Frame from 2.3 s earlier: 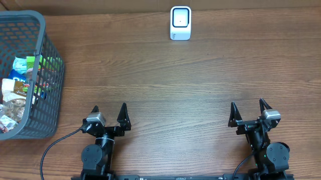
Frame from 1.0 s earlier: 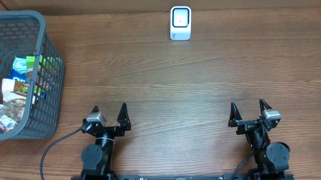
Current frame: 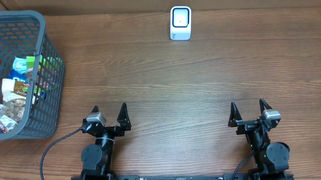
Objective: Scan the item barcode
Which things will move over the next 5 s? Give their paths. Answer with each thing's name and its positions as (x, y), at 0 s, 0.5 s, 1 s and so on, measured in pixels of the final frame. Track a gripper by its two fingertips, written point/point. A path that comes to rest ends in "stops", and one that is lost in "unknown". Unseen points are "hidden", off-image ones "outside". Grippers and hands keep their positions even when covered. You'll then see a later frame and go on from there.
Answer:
robot's left gripper: (99, 106)/(123, 104) (99, 106)/(123, 104) (99, 106)/(123, 104) (99, 106)/(123, 104) (99, 106)/(123, 104) (99, 106)/(123, 104) (99, 106)/(123, 104) (98, 106)/(123, 104) (98, 104)/(123, 103) (95, 97)/(123, 99) (106, 48)/(134, 56)
robot's right gripper: (233, 103)/(259, 100) (233, 103)/(259, 100) (233, 103)/(259, 100) (233, 103)/(259, 100) (233, 103)/(259, 100) (233, 103)/(259, 100) (233, 103)/(259, 100) (233, 103)/(259, 100) (235, 101)/(263, 98) (233, 103)/(260, 99) (243, 102)/(274, 95)

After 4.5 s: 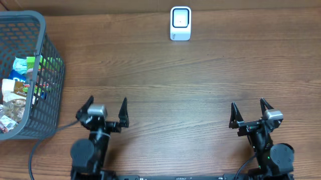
green snack bag: (40, 74) (40, 74) (40, 74) (40, 74) (40, 74) (40, 74) (40, 74) (40, 73) (21, 50) (68, 30) (110, 63)
robot's left gripper: (95, 97)/(123, 99) (106, 48)/(134, 56) (103, 12)/(134, 23) (92, 18)/(123, 23) outside outside/(7, 55) (19, 80)/(35, 67) (41, 76)/(41, 76) outside (68, 36)/(68, 36) (126, 68)/(126, 68)
robot's right gripper: (233, 103)/(260, 99) (243, 102)/(274, 95) (238, 76)/(270, 71) (221, 66)/(248, 64) (218, 67)/(244, 64) (216, 70)/(242, 68) (216, 73)/(242, 72) stops

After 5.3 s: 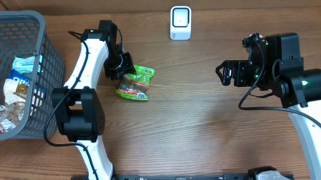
beige and brown snack pouch: (17, 104) (17, 104) (17, 104) (17, 104) (17, 102) (18, 98) (20, 97) (19, 97) (18, 96) (22, 93) (26, 90)
blue Oreo pack: (27, 84) (27, 84) (27, 84) (27, 84) (28, 83) (29, 82) (31, 81) (31, 80) (30, 79) (31, 77) (33, 74)
robot's left gripper: (125, 77)/(134, 73) (42, 28)/(60, 17) outside/(3, 86) (1, 120)/(16, 99) (9, 126)/(21, 105) (19, 113)/(23, 106) (11, 92)/(25, 70) (4, 116)/(10, 92) (14, 122)/(16, 104) (31, 101)/(31, 101) (21, 73)/(31, 57)

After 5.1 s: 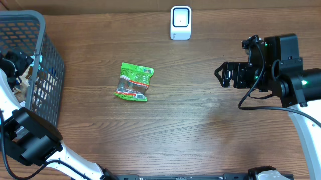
beige and brown snack pouch: (27, 90) (28, 89) (31, 95) (19, 78) (9, 51) (37, 51) (84, 68) (131, 86) (124, 122) stops
robot's left gripper: (16, 79)/(29, 61) (3, 110)/(20, 89) (26, 106)/(32, 99) (15, 86)/(15, 86) outside (24, 53)/(24, 53) (116, 61)/(116, 61) (114, 80)/(121, 79) (104, 48)/(119, 45) outside/(5, 25) (23, 76)/(32, 62)

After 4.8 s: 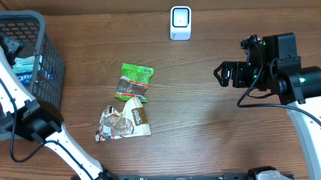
robot's left gripper: (7, 68)/(18, 52) (35, 83)/(42, 70) (43, 74)/(43, 74) outside outside/(3, 41) (19, 86)/(22, 68) (32, 88)/(33, 78) (36, 80)/(36, 80) (34, 87)/(35, 70) (38, 80)/(38, 80) (22, 66)/(24, 64)

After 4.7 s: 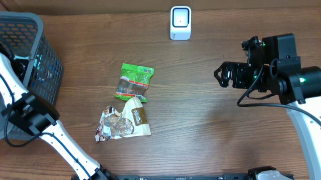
blue Oreo pack: (34, 78) (34, 78) (34, 78) (34, 78) (34, 78) (34, 78) (34, 76) (34, 76) (21, 56) (42, 47) (98, 60)
robot's left gripper: (37, 79)/(37, 79) (16, 62)/(20, 57) outside (16, 80)/(38, 66) outside (4, 90)/(11, 70) (31, 84)/(42, 68) (40, 84)/(43, 78) (31, 73)/(31, 72) (6, 33)/(7, 32) (98, 49)/(99, 49)

